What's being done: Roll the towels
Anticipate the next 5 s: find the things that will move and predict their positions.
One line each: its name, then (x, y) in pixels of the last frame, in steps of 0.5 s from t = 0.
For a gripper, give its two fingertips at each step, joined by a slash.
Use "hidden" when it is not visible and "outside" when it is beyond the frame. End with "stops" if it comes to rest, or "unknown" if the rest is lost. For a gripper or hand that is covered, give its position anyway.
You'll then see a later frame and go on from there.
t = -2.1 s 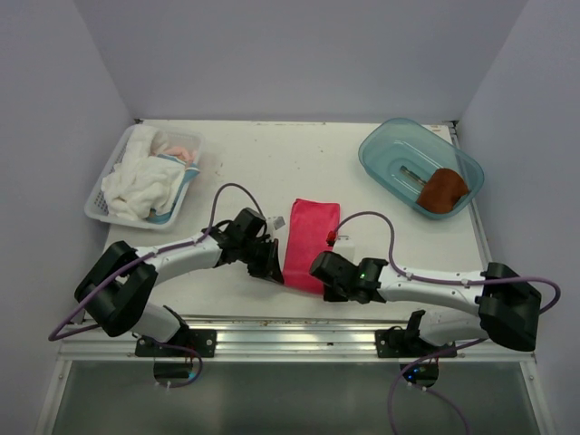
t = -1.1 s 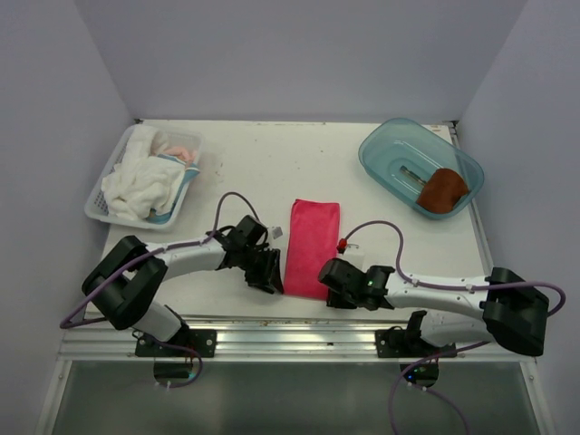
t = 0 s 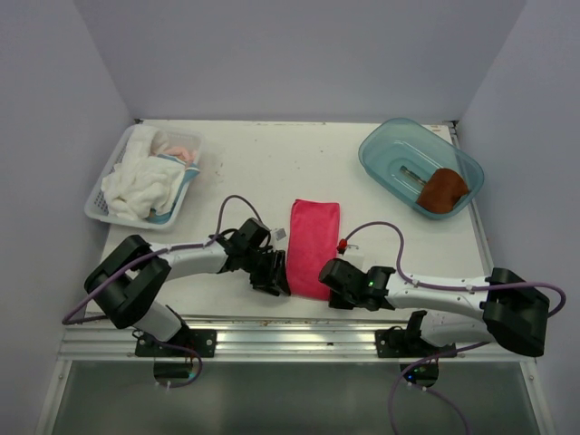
pink-red towel: (312, 249) (312, 249) (312, 246) (314, 238) (314, 234) (314, 232) (314, 230) stops
robot's left gripper: (279, 293)/(290, 293) (282, 292)/(289, 292) (289, 290)/(289, 290) (299, 268)/(299, 268) (297, 254)/(297, 254) (295, 248)/(295, 248) (296, 244)/(296, 244) (287, 240)/(296, 238) (296, 233)/(297, 233) (305, 233)/(305, 233) (295, 262)/(295, 262)
robot's right gripper: (331, 301)/(331, 301) (331, 301)/(331, 301) (332, 297)/(332, 297) (335, 273)/(335, 273) (334, 252)/(334, 252) (333, 247)/(339, 247) (333, 237)/(337, 237) (325, 236)/(328, 237) (325, 227)/(329, 227) (333, 233)/(335, 233) (324, 232)/(325, 232)

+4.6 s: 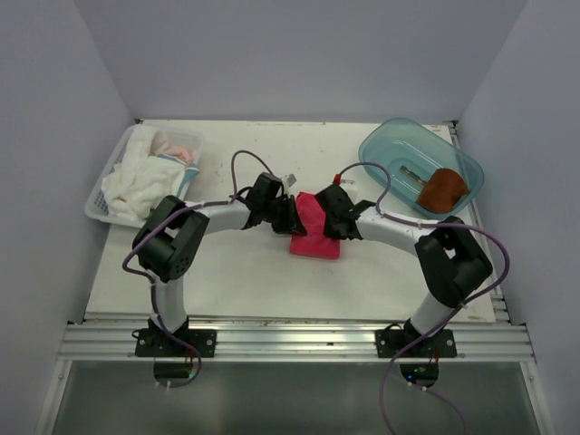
pink-red towel: (316, 227) (312, 227) (307, 228) (303, 231) (290, 245) (290, 245) (290, 245) (290, 245) (292, 246) (293, 252) (292, 254)
robot's left gripper: (305, 233)/(305, 233) (297, 271)/(297, 271) (285, 232)/(286, 232) (289, 219)/(289, 219) (266, 240)/(271, 240) (291, 244)/(312, 253) (304, 255)/(323, 269) (305, 260)/(312, 266) (308, 264)/(310, 265) stops
robot's right gripper: (332, 233)/(333, 233) (321, 230)/(321, 229) (319, 214)/(327, 213) (343, 249)/(351, 251) (338, 257)/(346, 259) (363, 236)/(375, 242) (372, 247)/(385, 253) (371, 245)/(384, 252) (352, 246)/(368, 253) (322, 247)/(338, 254) (320, 249)/(324, 251)

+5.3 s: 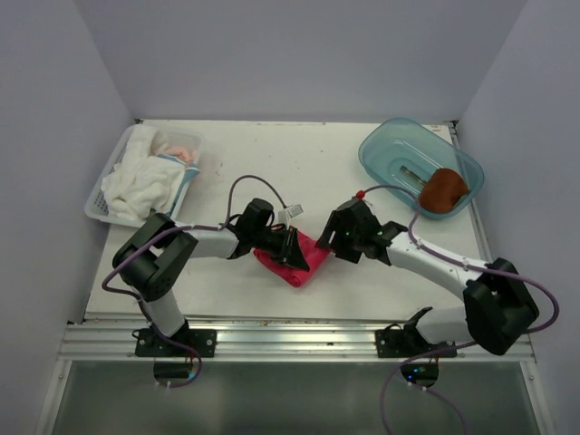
pink-red towel: (293, 255) (289, 254) (283, 253) (283, 252) (282, 252) (282, 252) (281, 251) (291, 253) (300, 255) stops
robot's left gripper: (307, 268)/(308, 268) (301, 268)/(303, 267) (297, 266)/(298, 265) (296, 264)/(298, 263) (296, 263)/(298, 263) (296, 263)/(297, 262) (295, 263)/(297, 262) (285, 256)/(296, 258) (296, 267)/(308, 274) (304, 274)/(306, 275) (302, 277)/(302, 277)
robot's right gripper: (317, 245)/(336, 254) (322, 248)/(338, 257) (308, 245)/(325, 254) (306, 236)/(324, 244) (305, 248)/(325, 252) (301, 245)/(320, 249) (309, 250)/(311, 250) (321, 254)/(323, 255) (322, 254)/(324, 254) (322, 253)/(324, 254) (321, 244)/(342, 253)

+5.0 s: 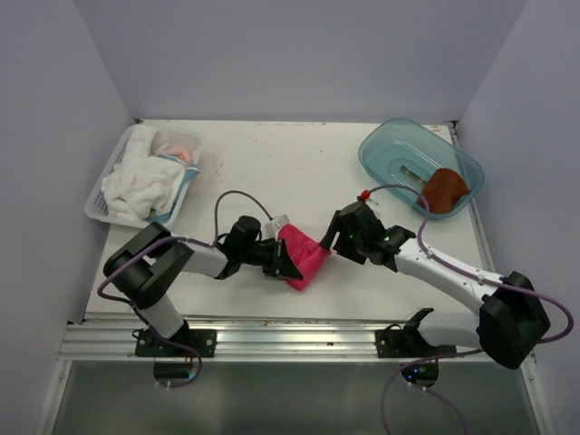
pink-red towel: (300, 257) (297, 260) (294, 261) (289, 264) (292, 264) (295, 266) (318, 265) (319, 263) (320, 261) (323, 256) (325, 258)
robot's left gripper: (302, 277)/(302, 277) (301, 279)/(301, 279) (298, 276)/(298, 276) (298, 278)/(298, 278) (293, 267)/(303, 264) (291, 257)/(306, 269) (301, 265)/(318, 284) (325, 269)/(339, 295) (324, 269)/(336, 291) (326, 266)/(327, 269) (324, 271)/(325, 272)
robot's right gripper: (321, 244)/(342, 253) (311, 246)/(329, 255) (305, 247)/(322, 257) (306, 254)/(309, 256) (312, 255)/(316, 258) (314, 257)/(319, 259) (336, 255)/(341, 258) (344, 259)/(348, 262) (343, 257)/(348, 260) (337, 243)/(357, 259) (340, 237)/(357, 253)

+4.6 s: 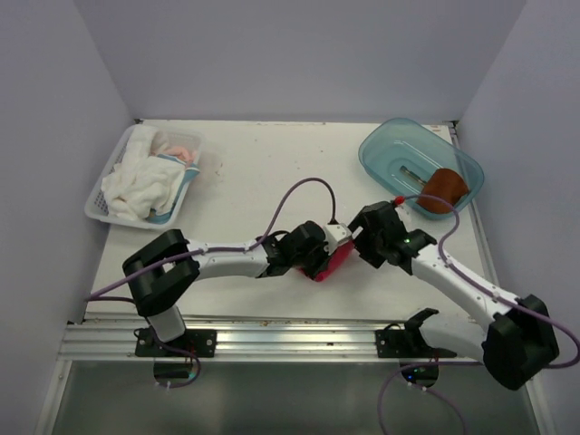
pink-red towel: (324, 255) (325, 260) (326, 265) (325, 266) (325, 266) (326, 265) (328, 265) (328, 264) (326, 263) (325, 269) (324, 271)
robot's left gripper: (325, 265)/(326, 268) (324, 271)/(325, 273) (327, 275)/(328, 276) (328, 274)/(329, 276) (320, 268)/(328, 278) (321, 259)/(334, 282) (323, 266)/(334, 292) (326, 273)/(330, 280) (321, 271)/(324, 275) (318, 276)/(320, 278) (319, 277)/(321, 279)
robot's right gripper: (341, 236)/(360, 253) (340, 245)/(357, 261) (337, 249)/(352, 266) (340, 255)/(350, 269) (341, 257)/(347, 264) (340, 257)/(347, 264) (340, 257)/(347, 264) (339, 255)/(355, 271) (343, 248)/(361, 265) (336, 254)/(353, 272) (330, 256)/(340, 267)

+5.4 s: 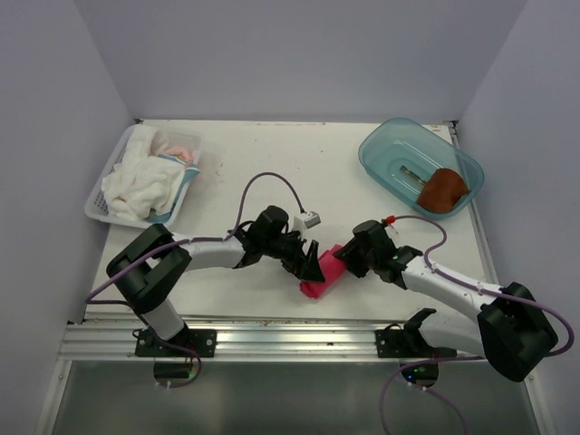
pink-red towel: (324, 271) (330, 277) (334, 279) (334, 274) (334, 269) (337, 267) (337, 267) (334, 265) (328, 267) (325, 263) (326, 255)
robot's left gripper: (311, 268)/(324, 279) (325, 266)/(340, 290) (321, 271)/(335, 297) (324, 276)/(331, 290) (321, 271)/(326, 277) (322, 273)/(327, 277) (320, 271)/(326, 275) (323, 270)/(329, 272) (322, 274)/(327, 276) (322, 272)/(326, 274) (313, 261)/(325, 271)
robot's right gripper: (335, 255)/(342, 263) (342, 260)/(349, 267) (342, 260)/(350, 267) (340, 254)/(355, 269) (343, 245)/(362, 262) (344, 245)/(363, 263) (334, 251)/(354, 268) (328, 247)/(345, 266) (321, 249)/(339, 268) (321, 250)/(328, 257) (322, 242)/(330, 247)

